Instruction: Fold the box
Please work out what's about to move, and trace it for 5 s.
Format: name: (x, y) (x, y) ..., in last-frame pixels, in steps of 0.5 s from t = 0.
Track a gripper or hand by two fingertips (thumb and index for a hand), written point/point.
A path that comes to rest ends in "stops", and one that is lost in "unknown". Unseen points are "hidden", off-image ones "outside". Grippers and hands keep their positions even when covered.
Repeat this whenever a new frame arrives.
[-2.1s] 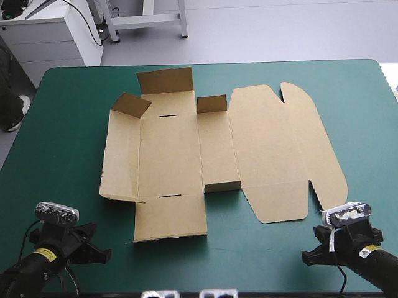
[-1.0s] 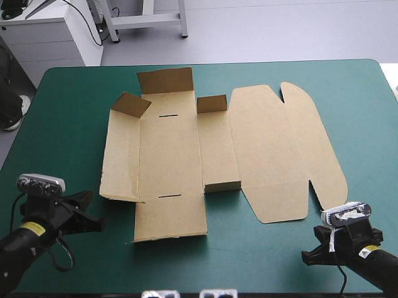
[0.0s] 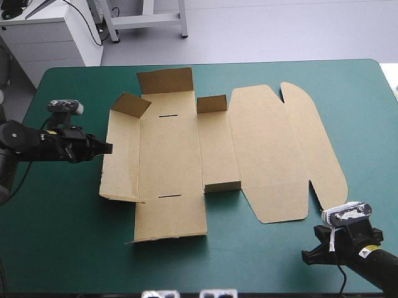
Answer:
brown cardboard box: (219, 153) (219, 153) (219, 153) (219, 153) (219, 153) (220, 153) (222, 142) (233, 151) (233, 172) (223, 187) (212, 196)
left gripper: (104, 145)/(106, 148) (62, 153)/(64, 158) (93, 154)/(71, 169) (127, 166)/(106, 182) (129, 169)/(115, 179) (131, 171)/(125, 175) (131, 147)/(128, 149) (139, 119)/(136, 118) (156, 110)/(154, 108) (176, 108)/(174, 104) (178, 114)/(177, 110)
human hand: outside outside (61, 10)/(76, 22) outside outside (40, 84)/(35, 94) outside outside outside outside outside

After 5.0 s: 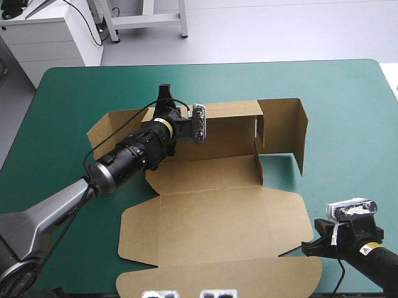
brown cardboard box: (212, 196) (209, 196) (207, 197) (206, 197) (207, 200) (206, 200) (206, 200) (205, 200) (204, 200) (201, 200) (200, 200)
right gripper: (315, 222)/(318, 219) (318, 212)/(321, 209) (317, 172)/(320, 169) (304, 104)/(305, 100) (286, 103)/(287, 100) (284, 110)/(284, 107) (280, 117)/(281, 114) (273, 128)/(273, 125) (263, 148)/(263, 145) (244, 154)/(244, 151) (229, 159)/(230, 155)

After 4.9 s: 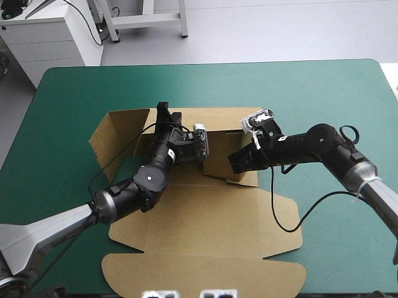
brown cardboard box: (199, 200) (201, 199) (204, 198) (207, 196) (208, 195) (208, 197) (208, 198) (207, 198) stops
right gripper: (229, 160)/(229, 156) (230, 158)/(233, 154) (231, 157)/(236, 153) (245, 154)/(264, 143) (297, 138)/(325, 128) (302, 134)/(321, 124) (291, 141)/(303, 132) (280, 150)/(287, 142) (269, 157)/(275, 149) (258, 161)/(271, 150) (249, 159)/(266, 146)

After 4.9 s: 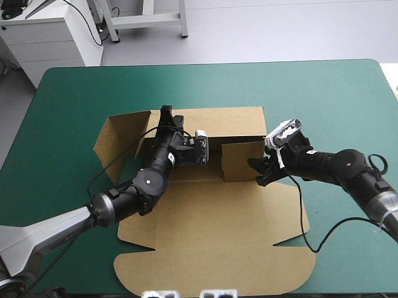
brown cardboard box: (205, 199) (205, 198) (205, 198) (206, 198) (215, 204) (219, 207) (219, 207) (219, 207) (220, 205) (222, 200) (225, 197)
left gripper: (179, 121)/(179, 116) (179, 121)/(179, 116) (179, 122)/(179, 117) (181, 136)/(184, 116) (201, 164)/(199, 135) (185, 155)/(187, 131) (149, 128)/(161, 112) (91, 105)/(99, 95) (59, 99)/(61, 93) (55, 105)/(57, 99) (54, 107)/(56, 102)
right gripper: (248, 161)/(266, 148) (250, 152)/(267, 142) (257, 150)/(265, 145) (259, 149)/(264, 146) (259, 149)/(263, 146) (259, 149)/(263, 146) (259, 149)/(263, 146) (259, 149)/(263, 146) (261, 145)/(265, 142) (268, 138)/(272, 135) (272, 130)/(277, 128)

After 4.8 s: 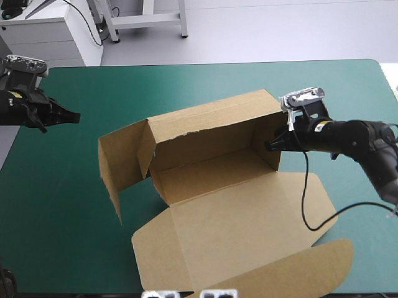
brown cardboard box: (225, 197) (226, 197) (227, 196) (228, 196) (227, 195) (230, 188) (242, 171) (250, 156) (249, 157) (253, 159) (255, 161)
left gripper: (54, 107)/(56, 102) (55, 107)/(57, 101) (56, 106)/(58, 100) (57, 106)/(59, 100) (58, 106)/(59, 101) (58, 107)/(59, 101) (53, 109)/(55, 104) (79, 116)/(80, 112) (132, 119)/(132, 115) (156, 115)/(156, 111) (168, 112)/(168, 108)
right gripper: (275, 133)/(279, 130) (268, 126)/(274, 123) (262, 119)/(268, 116) (256, 113)/(268, 111) (249, 127)/(271, 123) (256, 126)/(271, 123) (279, 108)/(284, 106) (296, 92)/(301, 90) (295, 93)/(300, 91) (296, 94)/(301, 92) (291, 92)/(296, 91)

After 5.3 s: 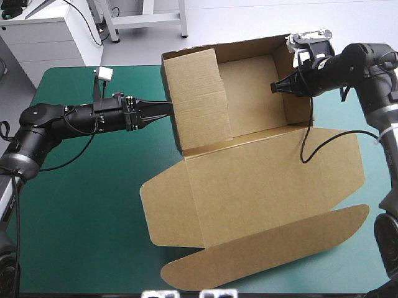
brown cardboard box: (256, 163) (251, 157) (246, 151) (237, 151) (230, 161) (226, 176) (221, 190) stops
left gripper: (175, 110)/(175, 106) (177, 112)/(177, 107) (180, 107)/(180, 94) (173, 99)/(179, 82) (169, 104)/(176, 91) (168, 117)/(174, 111) (167, 131)/(171, 130) (161, 131)/(175, 132) (153, 129)/(180, 131) (144, 111)/(164, 112) (119, 125)/(132, 118)
right gripper: (288, 91)/(293, 90) (285, 91)/(290, 89) (285, 89)/(290, 88) (282, 90)/(287, 88) (276, 101)/(281, 100) (271, 118)/(276, 117) (266, 134)/(270, 134) (258, 136)/(273, 135) (250, 136)/(278, 134) (249, 130)/(282, 127) (249, 129)/(283, 125)

